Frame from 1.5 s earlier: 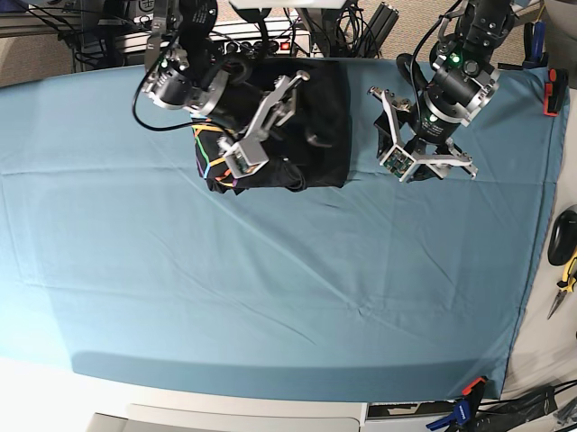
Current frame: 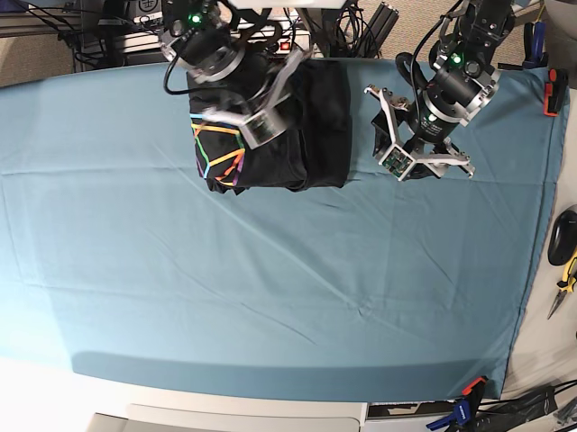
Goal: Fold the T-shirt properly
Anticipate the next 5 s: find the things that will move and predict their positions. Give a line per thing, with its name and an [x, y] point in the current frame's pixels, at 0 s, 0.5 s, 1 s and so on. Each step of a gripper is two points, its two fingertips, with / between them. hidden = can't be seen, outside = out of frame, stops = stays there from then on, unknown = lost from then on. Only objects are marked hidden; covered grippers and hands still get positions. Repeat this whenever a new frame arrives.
robot's left gripper: [407, 179]/[383, 160] [401, 176]/[377, 157] [399, 168]/[375, 149] [399, 166]/[375, 147] [366, 107]/[344, 88] [362, 99]/[326, 80] [348, 96]/[312, 78] [325, 86]/[294, 72] [317, 85]/[290, 71] [312, 96]/[299, 88] [318, 100]/[315, 98]
robot's right gripper: [309, 110]/[309, 111] [173, 169]/[138, 173] [182, 170]/[162, 164] [227, 181]/[208, 180] [234, 181]/[231, 181] stops

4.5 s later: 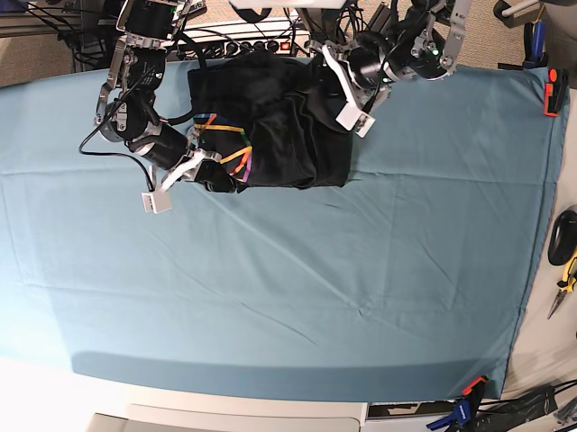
black T-shirt with colorful line print: [270, 122] [273, 124] [278, 131] [262, 152] [257, 162] [261, 164] [265, 167] stops
robot's left gripper: [312, 96]/[299, 88] [318, 100]/[315, 98] [344, 133]/[341, 131] [298, 183]/[295, 181] [311, 214]/[309, 211] [317, 215]/[314, 213] [356, 241]/[339, 223] [490, 273]/[468, 262] [519, 149]/[496, 137] [493, 3]/outside outside
robot's right gripper: [234, 179]/[231, 179] [235, 178]/[233, 178] [212, 153]/[209, 153] [219, 118]/[216, 118] [203, 137]/[200, 137] [198, 137]/[196, 137] [170, 179]/[146, 180] [105, 166]/[83, 166] [46, 74]/[22, 76] [87, 18]/[67, 20] [146, 9]/[131, 6]

